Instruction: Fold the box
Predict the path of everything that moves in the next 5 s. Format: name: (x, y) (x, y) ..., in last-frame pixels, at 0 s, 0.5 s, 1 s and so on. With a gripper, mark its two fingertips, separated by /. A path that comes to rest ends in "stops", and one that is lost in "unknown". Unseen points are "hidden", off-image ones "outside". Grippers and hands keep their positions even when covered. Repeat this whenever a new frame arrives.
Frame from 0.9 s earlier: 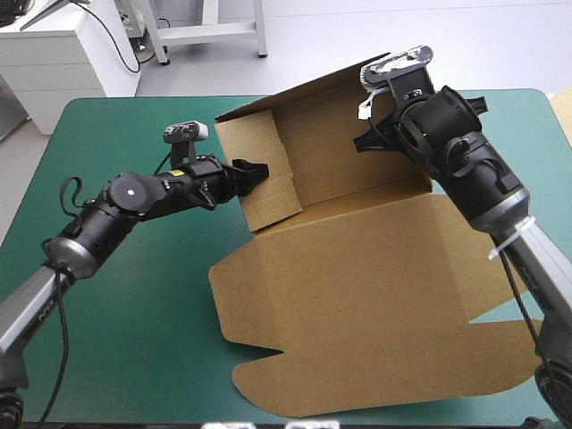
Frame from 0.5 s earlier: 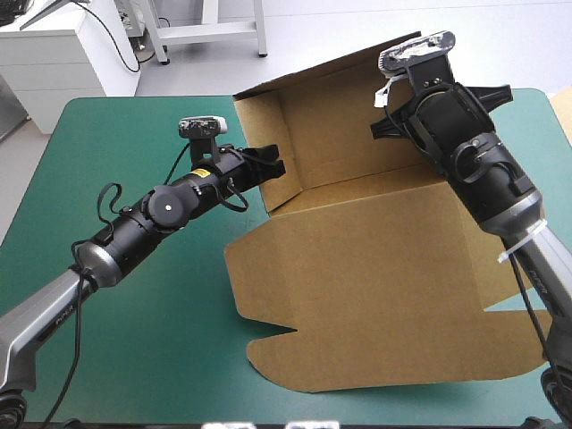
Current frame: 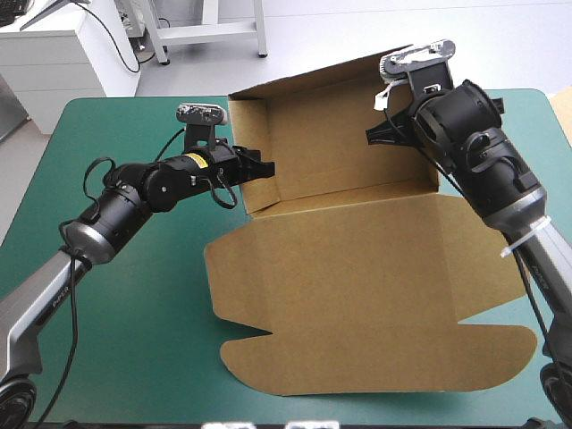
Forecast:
brown cardboard box: (359, 233) (331, 270) (312, 296) (304, 298) (292, 292) (292, 290) (291, 289) (291, 289) (329, 280) (398, 264) (467, 249)
left gripper: (251, 154)/(258, 155) (238, 187)/(244, 187) (230, 209)/(235, 210) (229, 207)/(235, 208) (224, 194)/(233, 196) (211, 163)/(229, 167) (177, 134)/(197, 141) (140, 192)/(159, 199) (123, 259)/(140, 263) (118, 284)/(132, 287) (114, 309)/(124, 311)
right gripper: (416, 128)/(422, 126) (391, 173)/(397, 173) (376, 205)/(383, 205) (375, 211)/(382, 211) (368, 207)/(378, 208) (362, 178)/(387, 180) (360, 175)/(390, 177) (359, 196)/(387, 197) outside outside outside

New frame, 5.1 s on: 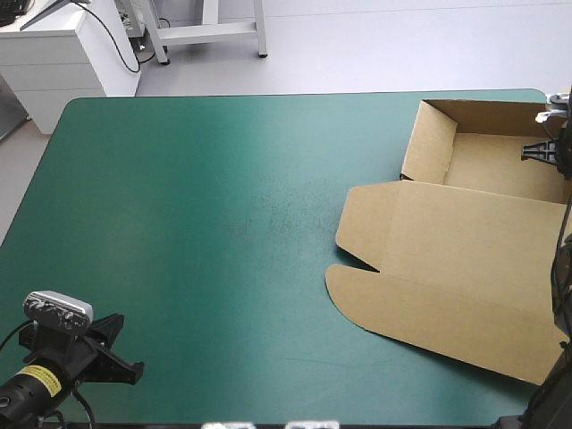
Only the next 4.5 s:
left gripper: (113, 315)/(122, 317) (114, 309)/(124, 312) (116, 303)/(125, 307) (113, 292)/(121, 295) (116, 287)/(125, 289) (119, 295)/(127, 298) (112, 316)/(121, 319) (112, 320)/(120, 323) (111, 323)/(120, 326) (111, 325)/(120, 328)
right gripper: outside outside (547, 136)/(570, 139) (489, 162)/(515, 157) (469, 208)/(481, 207) (477, 278)/(484, 277) (478, 309)/(485, 307) (481, 313)/(488, 311) (484, 317)/(492, 315) (485, 319)/(493, 317)

